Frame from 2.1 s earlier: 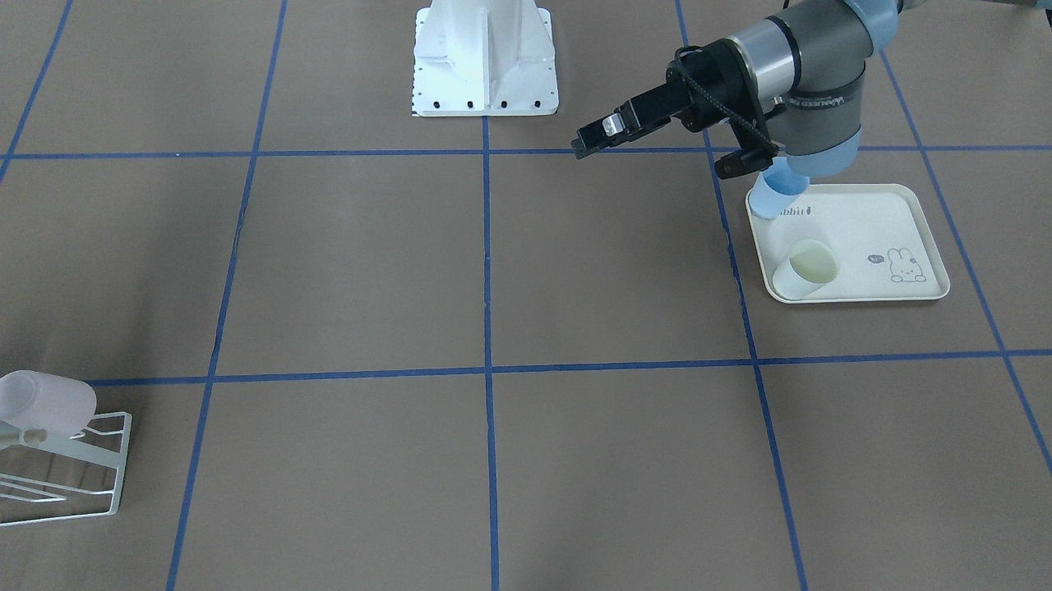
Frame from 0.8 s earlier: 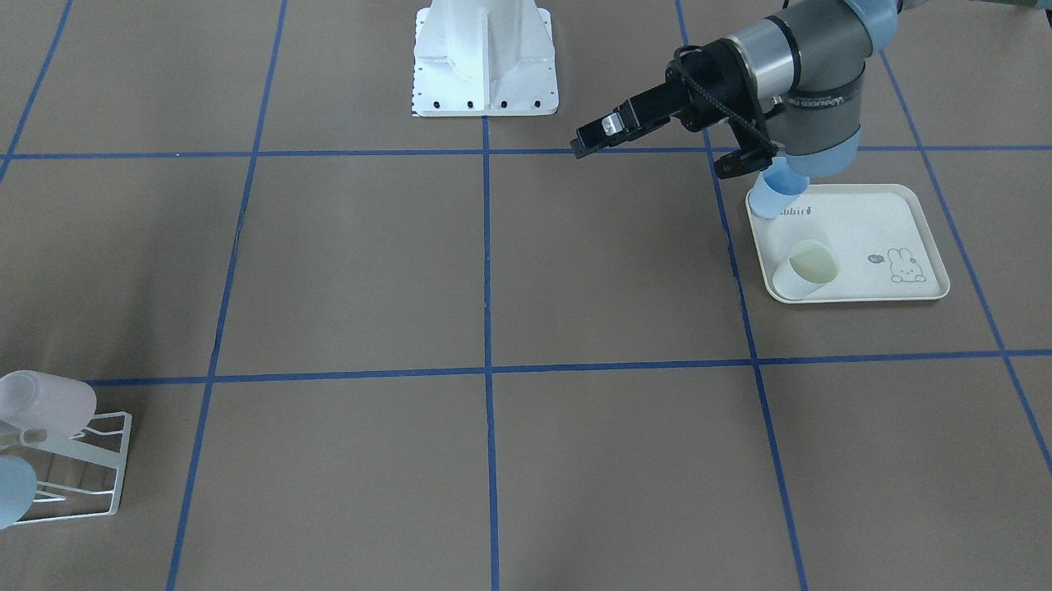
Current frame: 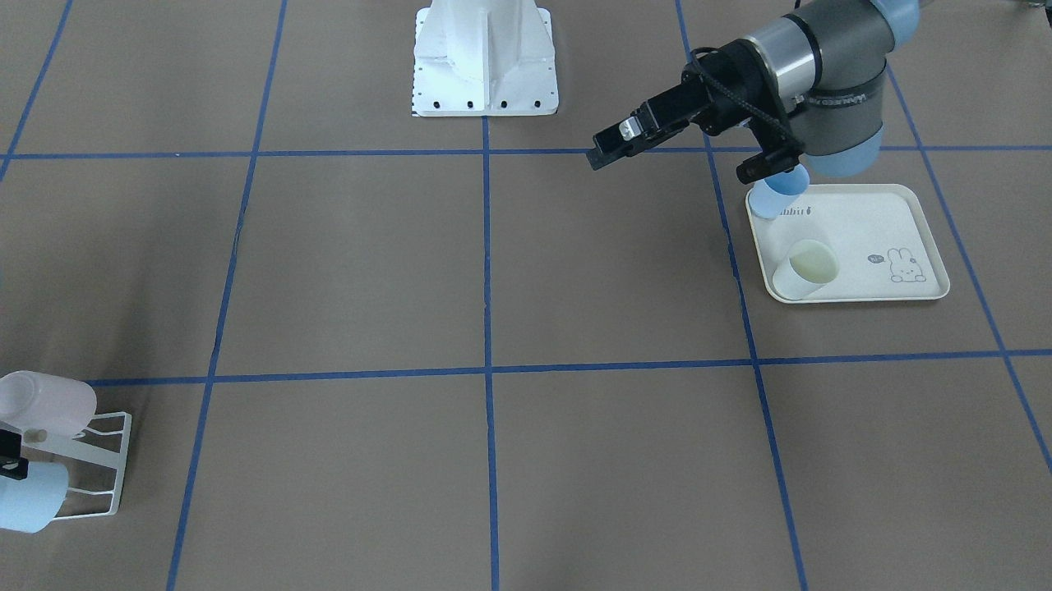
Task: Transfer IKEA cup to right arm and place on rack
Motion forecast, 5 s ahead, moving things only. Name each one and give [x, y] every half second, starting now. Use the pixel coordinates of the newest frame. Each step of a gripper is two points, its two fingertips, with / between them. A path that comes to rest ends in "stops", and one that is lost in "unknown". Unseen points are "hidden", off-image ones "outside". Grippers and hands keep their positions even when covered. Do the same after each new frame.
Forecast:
light blue cup: [778, 187] [778, 187] [778, 187] [778, 187] [778, 187] [778, 187] [778, 187] [793, 171] [714, 170] [592, 180] [527, 159]
robot's left gripper: [619, 176]/[625, 158] [784, 226]/[778, 208] [855, 236]/[829, 225] [847, 197]/[812, 190] [822, 176]/[783, 175] [823, 182]/[782, 184] [804, 184]/[791, 185] [824, 157]/[823, 157] [770, 175]/[769, 175] [623, 183]/[622, 183] [550, 150]/[549, 150]
robot's right gripper: [30, 468]/outside [51, 465]/outside [120, 434]/[36, 450] [154, 404]/[76, 421] [162, 398]/[84, 415] [162, 397]/[85, 414] [162, 397]/[85, 413] [162, 398]/[85, 414] [167, 393]/[91, 409] [272, 344]/[208, 355] [343, 211]/[315, 246]

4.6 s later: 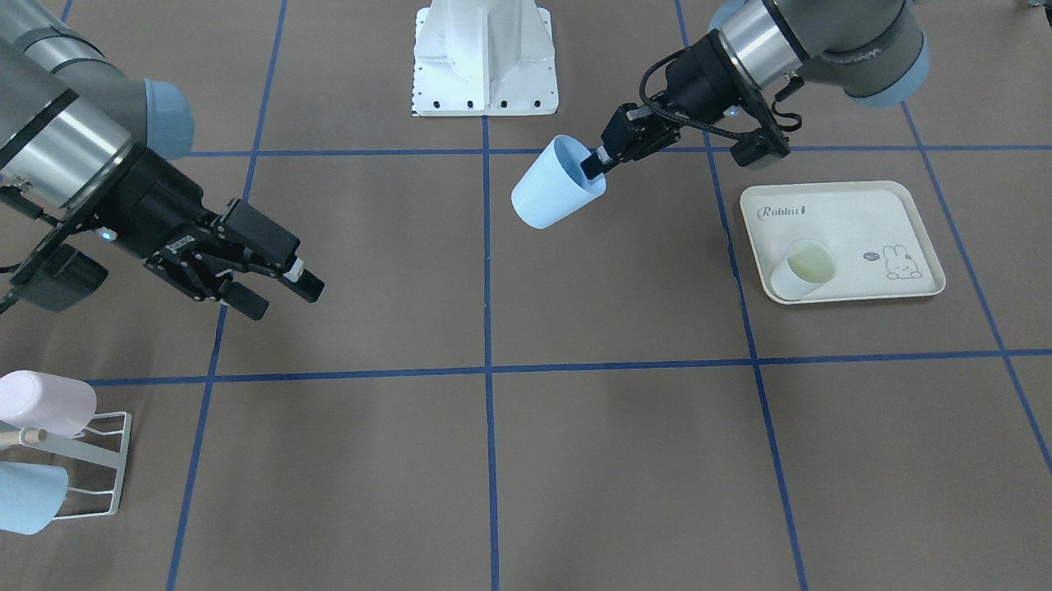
light blue cup: [557, 182] [515, 150] [510, 103] [510, 58] [501, 36] [495, 24] [493, 24] [490, 23] [422, 106] [353, 191] [257, 282]
robot's left gripper: [592, 176]/[591, 176] [541, 139]/[540, 139] [530, 107]/[530, 106] [533, 60]/[534, 60] [520, 27]/[521, 26] [518, 21]/[519, 21] [514, 18]/[514, 18] [511, 18]/[513, 17] [529, 40]/[546, 31] [597, 105]/[630, 93] [610, 147]/[640, 139]
robot's right gripper: [304, 315]/[250, 329] [348, 174]/[329, 218] [384, 61]/[398, 130] [417, 14]/[434, 92] outside/[457, 70] outside/[465, 66] outside/[468, 67] [463, 1]/[471, 65] [460, 6]/[468, 66] [406, 89]/[409, 140] [258, 263]/[243, 294]

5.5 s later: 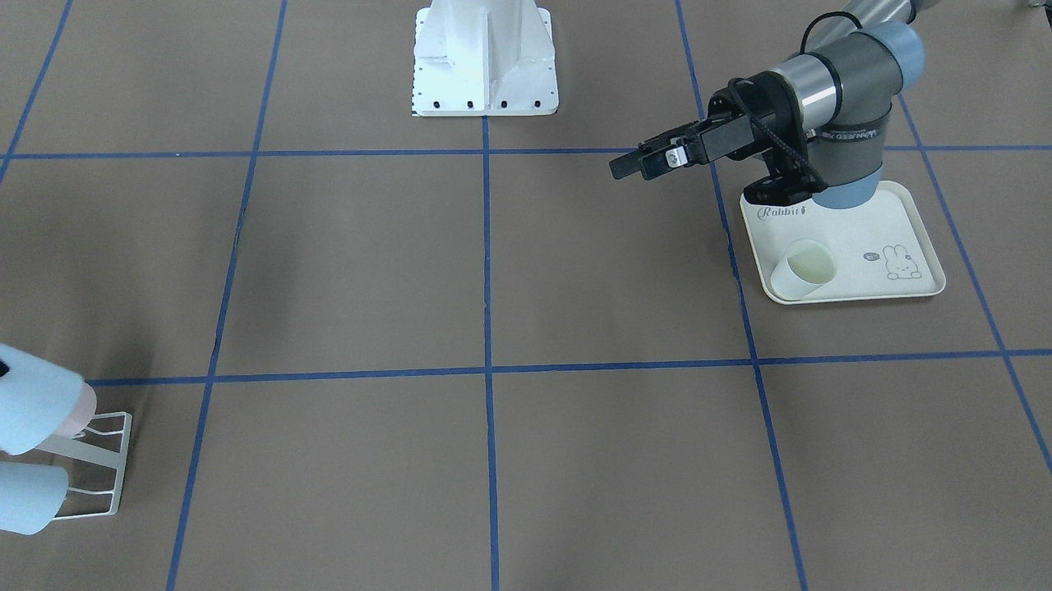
robot's left gripper: [613, 172]/[641, 170] [629, 214]/[639, 206] [661, 250]/[652, 244] [665, 254]/[655, 248] [665, 254]/[655, 248] [669, 254]/[659, 248] [669, 253]/[659, 247] [667, 252]/[657, 246] [665, 246]/[655, 238] stops
robot's right gripper: [24, 376]/outside outside outside outside outside outside outside outside outside outside outside

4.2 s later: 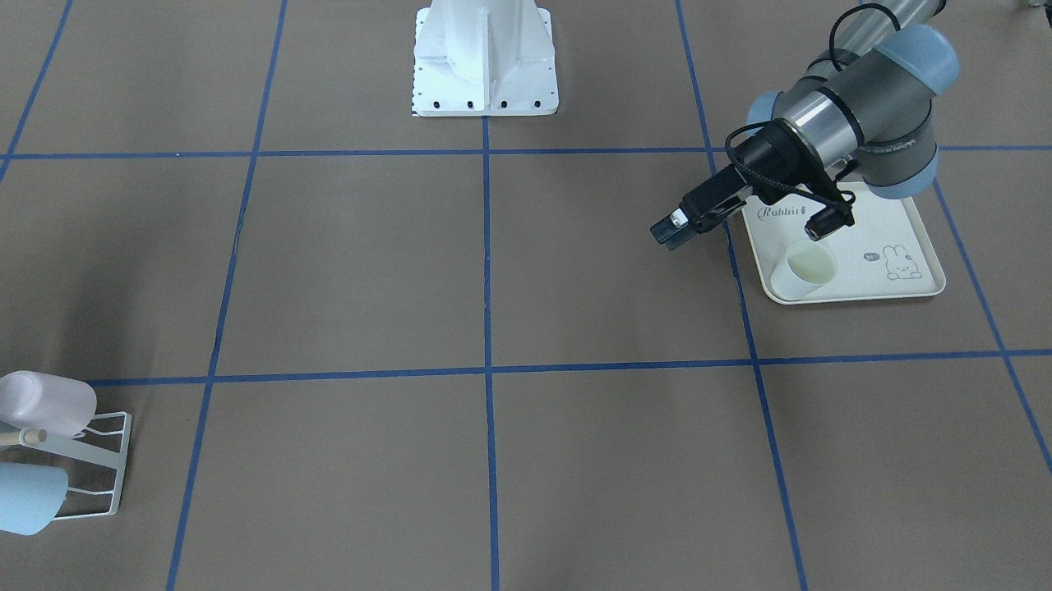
cream white cup: [804, 271] [804, 271] [804, 271] [804, 271] [804, 271] [804, 271] [804, 271] [804, 271] [774, 255] [742, 238] [672, 210]
robot's left gripper: [665, 244]/[655, 236] [664, 240]/[654, 231] [679, 245]/[670, 235] [796, 276]/[780, 268] [873, 295]/[836, 295] [901, 283]/[850, 288] [876, 268]/[825, 274] [840, 265]/[803, 268] [816, 250]/[814, 250] [814, 226]/[813, 226] [678, 203]/[676, 203]
robot's right gripper: outside outside outside outside [47, 453]/outside [76, 429]/outside [87, 425]/[7, 432] [88, 425]/[8, 432] [89, 425]/[9, 433] [102, 422]/[22, 430] [246, 332]/[177, 338]

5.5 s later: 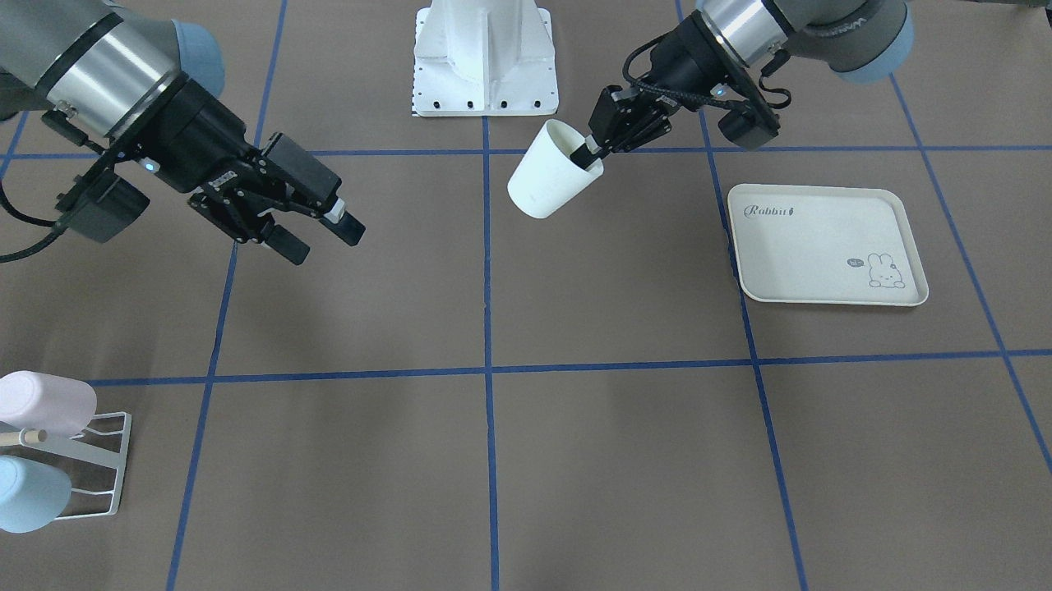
cream white cup: [554, 169] [547, 117] [545, 73] [545, 30] [540, 1] [528, 1] [517, 0] [507, 0] [504, 0] [501, 0] [364, 146]
robot's left gripper: [571, 159]/[570, 159] [563, 120]/[563, 119] [574, 59]/[574, 58] [569, 5]/[569, 4] outside outside outside outside outside outside [582, 81]/[600, 63]
robot's right gripper: [361, 237]/[315, 255] [378, 112]/[371, 161] outside/[429, 68] outside/[463, 37] outside/[473, 32] outside/[490, 24] outside/[500, 15] outside/[499, 16] outside/[502, 13] outside/[497, 15] [388, 78]/[392, 129]

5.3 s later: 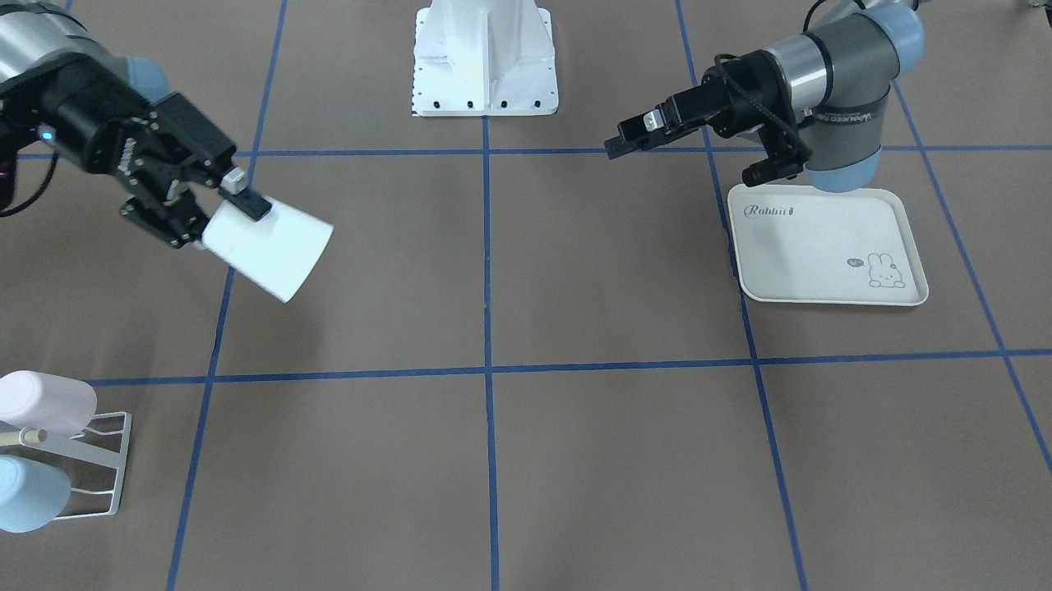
robot's left gripper: [607, 152]/[620, 135] [618, 198]/[622, 185] [623, 213]/[625, 203] [624, 219]/[626, 211] [624, 220]/[627, 213] [624, 219]/[626, 211] [624, 218]/[626, 210] [623, 219]/[625, 211] [625, 222]/[627, 213] [680, 276]/[663, 265] [839, 339]/[798, 334]
robot's right gripper: [277, 212]/[259, 250] outside outside outside outside outside outside outside outside outside outside

